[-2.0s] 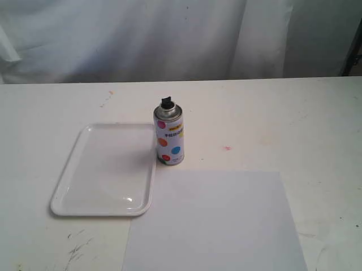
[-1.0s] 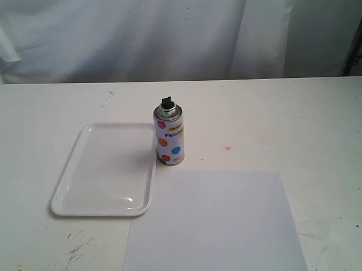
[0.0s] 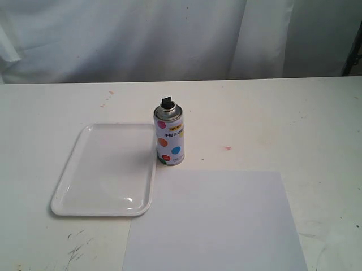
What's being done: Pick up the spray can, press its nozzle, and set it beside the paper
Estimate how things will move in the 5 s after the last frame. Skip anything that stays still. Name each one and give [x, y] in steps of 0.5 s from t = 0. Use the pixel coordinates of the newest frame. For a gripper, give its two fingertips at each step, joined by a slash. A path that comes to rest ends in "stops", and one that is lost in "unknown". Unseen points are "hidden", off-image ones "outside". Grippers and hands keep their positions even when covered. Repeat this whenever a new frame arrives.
robot's left gripper: outside outside [23, 97]/[23, 97] [37, 111]/[45, 111] [24, 95]/[73, 93] [105, 111]/[135, 134] [127, 121]/[150, 142] [151, 121]/[172, 144] [158, 122]/[177, 143] [168, 118]/[188, 140] [165, 116]/[186, 135]

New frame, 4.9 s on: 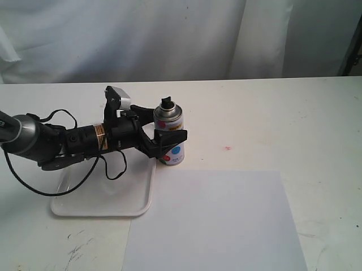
spray can with coloured dots: [169, 133] [169, 133] [169, 133] [169, 133] [169, 133] [163, 115] [157, 96] [151, 83] [139, 85] [139, 104] [133, 146]
robot's left gripper: [165, 115]/[186, 135] [169, 117]/[189, 136] [170, 119]/[190, 137] [170, 118]/[190, 137] [176, 117]/[197, 137] [182, 124]/[194, 137] [159, 89]/[173, 106] [159, 73]/[179, 90] [140, 77]/[164, 91] [148, 96]/[171, 113] [140, 129]/[151, 161]

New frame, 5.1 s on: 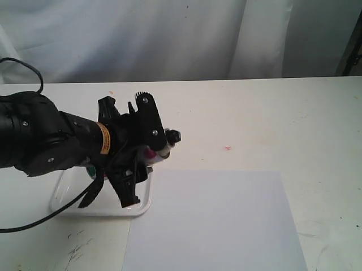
spray can with coloured dots: [131, 155] [131, 169] [131, 153] [140, 173] [146, 181] [152, 185] stops
robot's left gripper: [140, 139]/[149, 171] [137, 152]/[148, 184] [132, 135]/[148, 165] [138, 158]/[149, 189] [144, 164]/[156, 196] [156, 168]/[165, 202] [156, 167]/[165, 201] [156, 168]/[164, 202] stops
robot's right gripper: outside outside outside outside outside outside outside outside [322, 156]/[322, 156] [271, 191]/[271, 191] [237, 180]/[237, 180]

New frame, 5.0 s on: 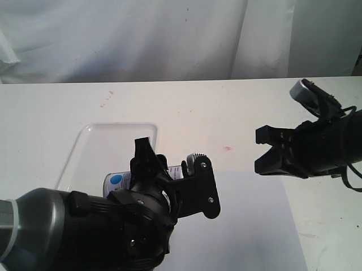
spray can with coloured dots: [152, 186] [150, 187] [152, 187] [154, 186] [155, 185] [155, 186] [155, 186] [157, 185] [160, 176] [162, 157] [153, 122]
robot's left gripper: [155, 167]/[162, 201] [153, 169]/[160, 204] [151, 169]/[159, 204] [158, 167]/[163, 201] [160, 167]/[166, 202] [161, 167]/[166, 202] [160, 167]/[166, 202] [160, 167]/[165, 201] [164, 163]/[175, 197] [158, 136]/[180, 165] [170, 119]/[196, 147]
robot's right gripper: [237, 180]/[237, 180] [226, 182]/[226, 182] [216, 187]/[216, 187] [208, 186]/[208, 186] [196, 194]/[196, 194] [191, 197]/[191, 197] [191, 198]/[191, 198] [191, 199]/[191, 199] [239, 170]/[239, 170] [358, 65]/[358, 65] outside

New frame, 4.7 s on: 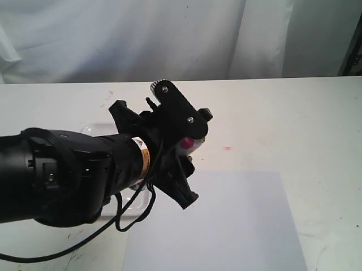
spray can with coloured dots: [163, 148] [147, 105] [131, 61] [102, 44] [109, 83] [113, 103] [113, 116] [113, 129] stops
robot's left gripper: [163, 132]/[187, 161] [153, 91]/[183, 114] [132, 49]/[164, 68] [109, 28]/[137, 45] [123, 79]/[141, 92] [120, 108]/[137, 117] [117, 113]/[136, 121] [110, 98]/[138, 108] [94, 44]/[126, 55] [101, 2]/[101, 2] outside

